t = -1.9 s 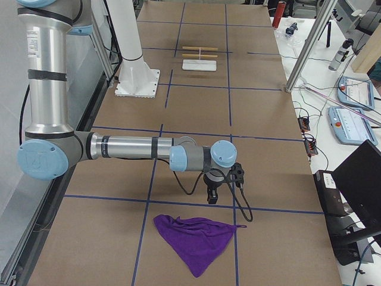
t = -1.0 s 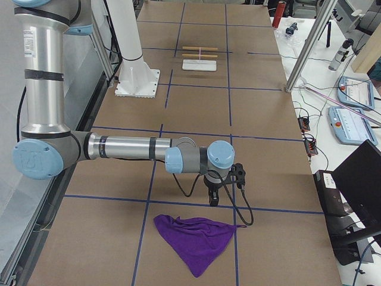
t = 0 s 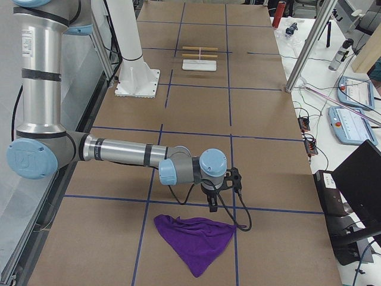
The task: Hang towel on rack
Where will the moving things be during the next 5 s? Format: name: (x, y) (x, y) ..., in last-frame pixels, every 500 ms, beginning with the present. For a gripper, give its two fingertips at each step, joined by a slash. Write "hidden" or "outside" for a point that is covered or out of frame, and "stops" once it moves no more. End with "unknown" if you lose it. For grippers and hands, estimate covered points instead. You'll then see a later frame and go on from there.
purple towel: (196, 241) (196, 241) (196, 241) (196, 241) (196, 241) (196, 241) (196, 241) (196, 241) (196, 241) (201, 235) (230, 203)
left gripper: (213, 212)/(214, 209) (220, 216)/(222, 213) (228, 221)/(230, 217) (235, 225)/(239, 221) (236, 229)/(240, 224) (235, 232)/(238, 227) (234, 233)/(236, 229) (234, 233)/(235, 230) (233, 232)/(234, 230) (235, 224)/(236, 221) (246, 181)/(247, 178)

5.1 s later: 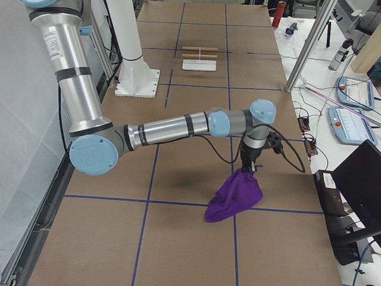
purple towel: (235, 197) (223, 140) (211, 87) (204, 78) (202, 69) (203, 63) (203, 61) stops
left gripper: (248, 173)/(249, 170) (233, 116)/(234, 114) (218, 63)/(220, 62) (212, 53)/(213, 52) (207, 46)/(209, 44) (205, 40)/(206, 39) (205, 37)/(207, 35) (205, 36)/(207, 34) stops
right gripper: outside outside outside outside outside (226, 21)/(228, 21) (221, 29)/(223, 28) (217, 32)/(219, 31) (213, 35)/(216, 34) (210, 37)/(212, 36) (208, 36)/(210, 35)

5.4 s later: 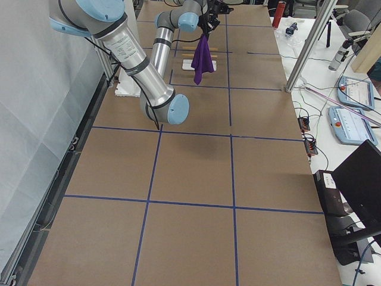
left gripper: (205, 34)/(208, 32) (210, 47)/(213, 44) (215, 60)/(218, 57) (220, 72)/(223, 69) (221, 78)/(224, 75) (223, 84)/(226, 80) (223, 86)/(226, 82) (225, 95)/(228, 92) (225, 136)/(228, 132) (226, 182)/(227, 179) (220, 204)/(222, 200)
right gripper: (206, 35)/(208, 35) (205, 35)/(207, 35) (204, 35)/(206, 35) (203, 36)/(205, 36) (206, 32)/(208, 32) (210, 28)/(212, 28) (210, 22)/(214, 22) (211, 22)/(215, 22) outside outside outside

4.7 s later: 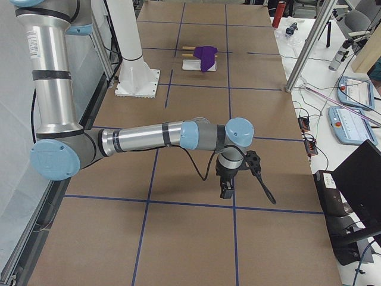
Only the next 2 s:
left gripper: (226, 199)/(227, 195) (217, 207)/(219, 203) (212, 211)/(213, 208) stops

